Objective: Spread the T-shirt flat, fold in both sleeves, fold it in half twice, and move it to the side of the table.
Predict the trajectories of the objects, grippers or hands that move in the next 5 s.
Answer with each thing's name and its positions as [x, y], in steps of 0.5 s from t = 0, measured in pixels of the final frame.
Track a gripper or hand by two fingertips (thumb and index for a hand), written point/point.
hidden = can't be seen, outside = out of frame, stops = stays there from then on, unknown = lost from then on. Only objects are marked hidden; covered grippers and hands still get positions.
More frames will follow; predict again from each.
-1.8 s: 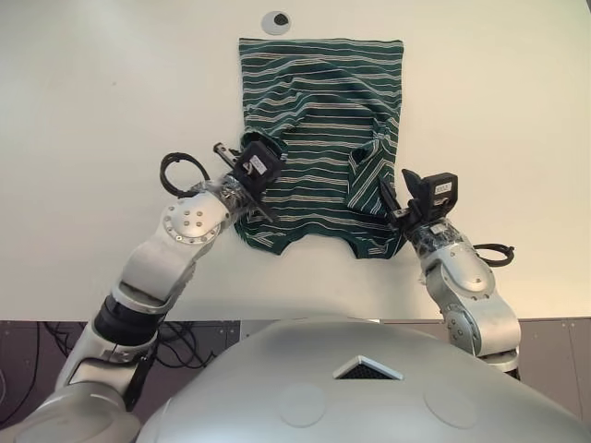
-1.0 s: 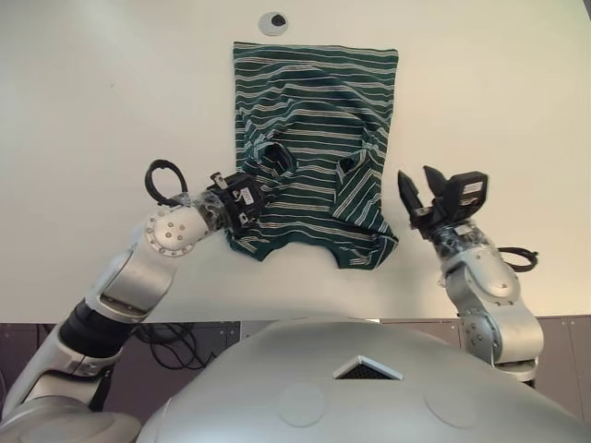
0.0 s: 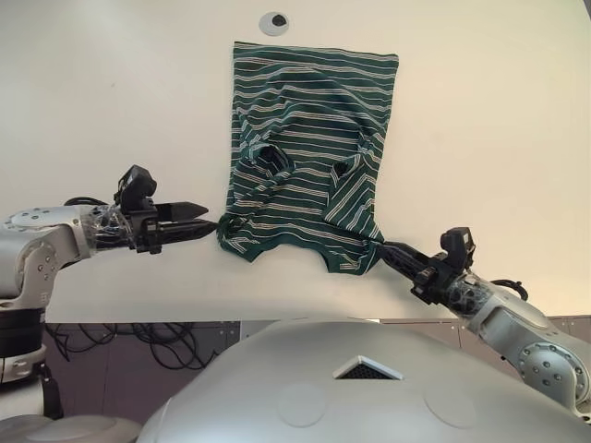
green striped T-shirt: [309, 152] [309, 152] [309, 152] [309, 152] [309, 152] [309, 152] [309, 152] [307, 152] [305, 152] [302, 151] [304, 127]
left gripper: [219, 225]/[209, 209] [230, 239]/[220, 223] [228, 238]/[218, 223] [214, 232]/[203, 221] [233, 240]/[223, 228] [243, 247]/[232, 232] [245, 248]/[239, 241] [244, 227]/[238, 222] [241, 200]/[236, 196] [238, 173]/[234, 169] [245, 119]/[239, 115]
right gripper: [375, 247]/[383, 242] [353, 243]/[363, 236] [347, 255]/[359, 244] [373, 251]/[384, 244] [351, 259]/[362, 253] [342, 259]/[352, 252] [342, 259]/[349, 253] [354, 235]/[359, 230] [369, 205]/[374, 200] [383, 175]/[388, 171] [378, 117]/[383, 112]

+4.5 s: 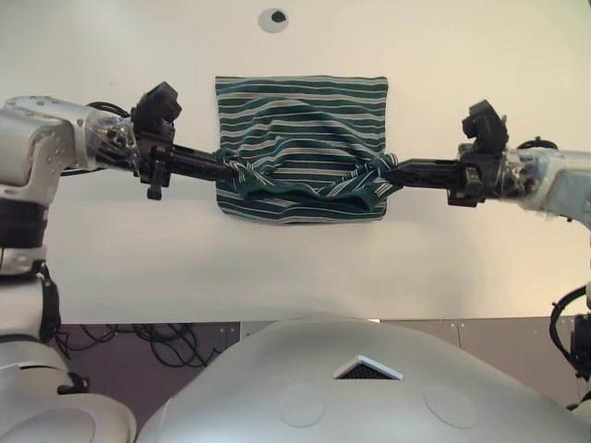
green striped T-shirt: [302, 151] [304, 127] [306, 103] [307, 84] [305, 82] [303, 80] [302, 84] [299, 98] [290, 122] [276, 146] [263, 157]
left gripper: [238, 173]/[234, 169] [245, 119]/[239, 115] [251, 65]/[245, 61] [259, 25]/[252, 19] [277, 40]/[263, 27] [295, 54]/[275, 35] [286, 68]/[261, 46] [309, 118]/[283, 95] [321, 182]/[304, 157] [267, 222]/[264, 189] [206, 198]/[200, 169]
right gripper: [383, 175]/[388, 171] [378, 117]/[383, 112] [373, 58]/[378, 53] [369, 16]/[374, 11] [369, 42]/[377, 33] [368, 68]/[379, 56] [356, 104]/[366, 92] [370, 101]/[383, 91] [402, 80]/[419, 74] [400, 110]/[415, 107] [355, 182]/[366, 181]

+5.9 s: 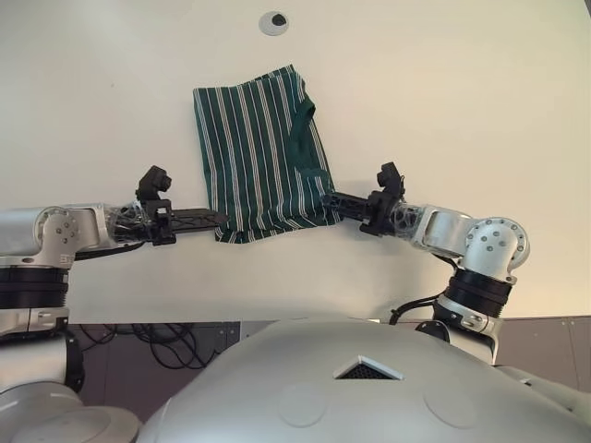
green striped T-shirt: [264, 158] [265, 158] [265, 157] [269, 189] [277, 155] [281, 106] [277, 78] [260, 83] [248, 88] stops
left gripper: [228, 219]/[220, 217] [233, 226]/[227, 227] [235, 224]/[230, 226] [239, 251]/[234, 251] [243, 186]/[237, 187] [254, 111]/[248, 111] [237, 88]/[234, 88] [218, 95]/[223, 102] [193, 91]/[205, 107] [210, 88]/[217, 97] [260, 99]/[253, 87]
right gripper: [321, 198]/[329, 201] [323, 196]/[329, 198] [327, 198]/[331, 201] [336, 222]/[341, 222] [334, 145]/[340, 145] [331, 54]/[336, 57] [317, 4]/[321, 5] [343, 50]/[350, 47] [364, 96]/[373, 91] [368, 114]/[377, 110] [365, 114]/[374, 110]

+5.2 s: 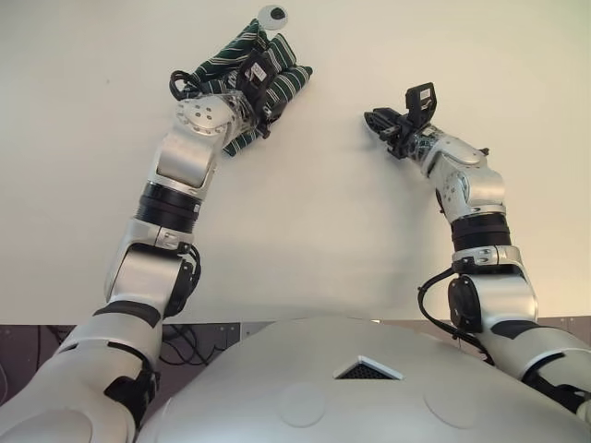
green striped T-shirt: [248, 89] [245, 88] [241, 87] [241, 87] [241, 86] [241, 86] [252, 93] [280, 157] [302, 235] stops
left gripper: [281, 103]/[268, 83] [255, 74]/[238, 60] [228, 37]/[208, 31] [294, 61]/[274, 39] [266, 39]/[247, 24] [173, 32]/[151, 30] [270, 79]/[253, 63] [300, 159]/[290, 134] [288, 193]/[280, 164] [262, 177]/[254, 153] [263, 180]/[260, 168]
right gripper: [364, 113]/[373, 110] [360, 114]/[369, 111] [356, 116]/[366, 113] [352, 116]/[361, 113] [344, 118]/[354, 113] [317, 130]/[325, 124] [325, 130]/[334, 124] [361, 125]/[370, 119] [393, 159]/[400, 151] [366, 205]/[372, 196] [356, 195]/[362, 187]

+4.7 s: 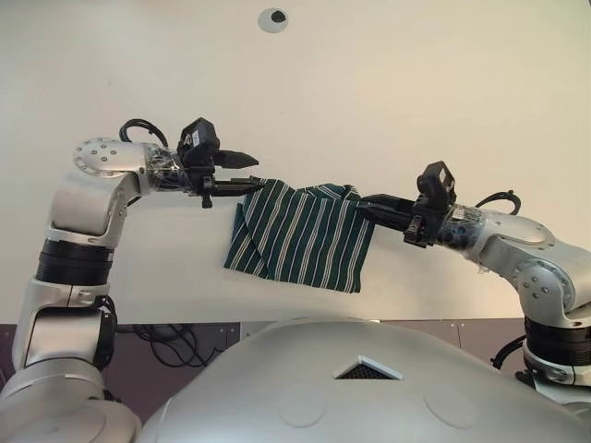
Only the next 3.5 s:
green striped T-shirt: [302, 235] [299, 230] [305, 198] [299, 172] [300, 162] [328, 127] [386, 94] [448, 77]
left gripper: [265, 185]/[260, 162] [262, 176]/[260, 173] [249, 162]/[247, 158] [240, 140]/[236, 136] [236, 123]/[230, 116] [211, 57]/[200, 51] [213, 18]/[199, 12] [237, 19]/[223, 13]
right gripper: [356, 208]/[362, 198] [356, 186]/[362, 180] [350, 154]/[356, 148] [356, 125]/[364, 120] [360, 97]/[374, 92] [358, 109]/[371, 100] [411, 82]/[426, 74] [492, 32]/[512, 28]
human hand: outside [48, 152]/[42, 174] [80, 105]/[66, 102] outside outside outside [85, 35]/[71, 42] outside

